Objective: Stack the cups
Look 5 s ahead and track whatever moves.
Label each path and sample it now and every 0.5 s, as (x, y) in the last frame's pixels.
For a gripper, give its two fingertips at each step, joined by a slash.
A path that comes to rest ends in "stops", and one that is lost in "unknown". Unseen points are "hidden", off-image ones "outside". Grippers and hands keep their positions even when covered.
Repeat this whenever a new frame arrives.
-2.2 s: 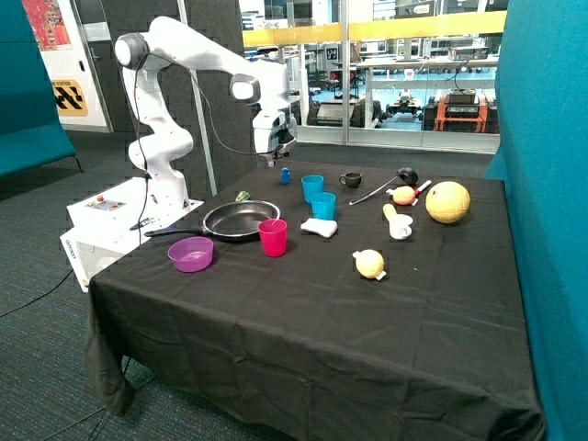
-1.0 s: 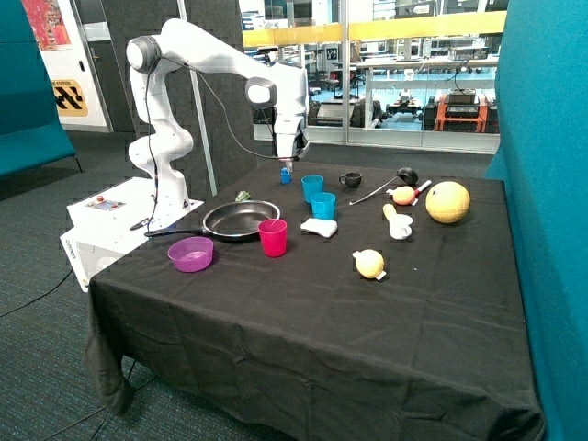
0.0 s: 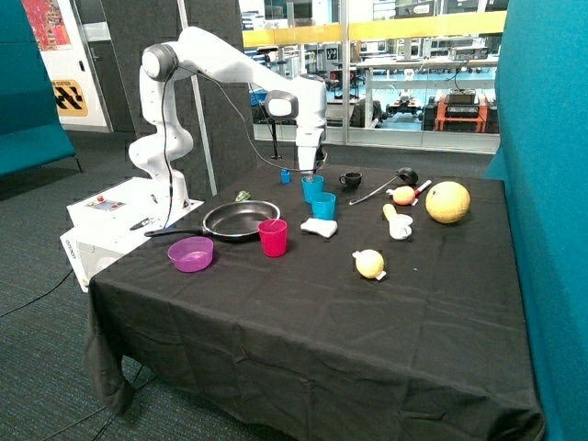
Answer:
white robot gripper: (309, 182)/(311, 179) (312, 188)/(314, 185) (316, 194)/(318, 190) (319, 198)/(320, 194) (322, 201)/(323, 197) (322, 202)/(323, 198) (321, 201)/(322, 198) (320, 200)/(321, 198) (320, 197)/(321, 194) (320, 193)/(321, 191) (320, 187)/(321, 184)

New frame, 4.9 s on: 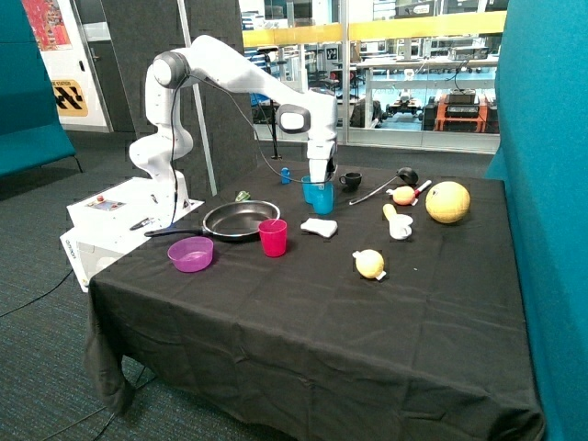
blue plastic cup: (322, 198) (319, 184) (316, 172) (314, 166) (312, 162) (309, 162) (309, 163) (310, 164) (311, 166) stops
white robot gripper: (321, 190)/(322, 187) (319, 175)/(320, 173) (315, 165)/(316, 162) (313, 159)/(314, 156) (311, 154)/(312, 151) (308, 154)/(309, 151) (307, 155)/(308, 152) (308, 156)/(309, 153) (309, 158)/(310, 156) (311, 161)/(311, 158) (311, 164)/(311, 161)

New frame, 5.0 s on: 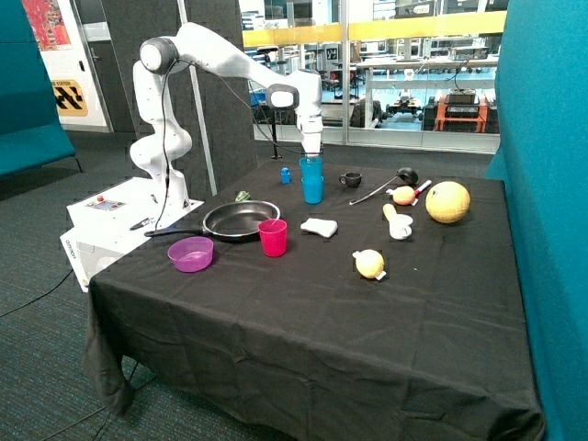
blue plastic cup: (311, 171) (311, 173) (311, 175) (311, 176) (312, 184) stops
white robot gripper: (311, 164)/(311, 161) (310, 165)/(311, 163) (310, 168)/(311, 165) (310, 170)/(311, 167) (310, 172)/(311, 167) (311, 171)/(312, 166) (309, 168)/(311, 164) (304, 169)/(306, 165) (298, 171)/(301, 167) (288, 177)/(293, 173) (282, 184)/(288, 180)

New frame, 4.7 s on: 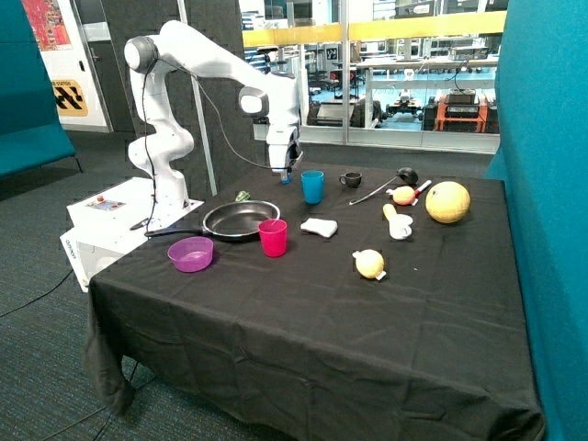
white robot gripper: (284, 180)/(289, 176) (281, 186)/(287, 182) (278, 193)/(284, 187) (275, 199)/(281, 194) (271, 205)/(278, 200) (268, 212)/(277, 206) (268, 218)/(277, 213) (268, 223)/(277, 219) (269, 228)/(278, 223) stops

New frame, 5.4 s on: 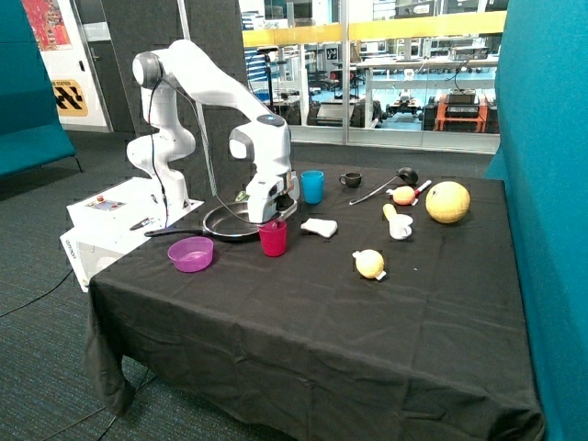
pink plastic cup: (273, 238) (274, 235) (275, 232) (277, 228) (282, 217) (290, 203) (298, 192) (304, 183) (308, 175) (311, 169) (311, 164)
white robot gripper: (275, 229)/(278, 226) (277, 226)/(280, 223) (279, 222)/(282, 219) (281, 217)/(284, 215) (285, 207)/(288, 204) (292, 194)/(295, 191) (299, 183)/(301, 180) (305, 174)/(306, 171) (309, 166)/(311, 163) (311, 160)/(311, 157) (311, 156)/(311, 153)

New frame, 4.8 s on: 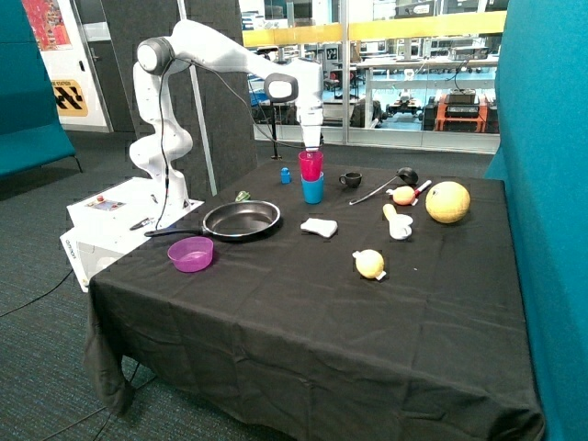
pink plastic cup: (311, 165) (311, 163) (312, 162) (312, 162) (311, 164) (310, 167) (309, 171) (309, 173) (312, 175) stops

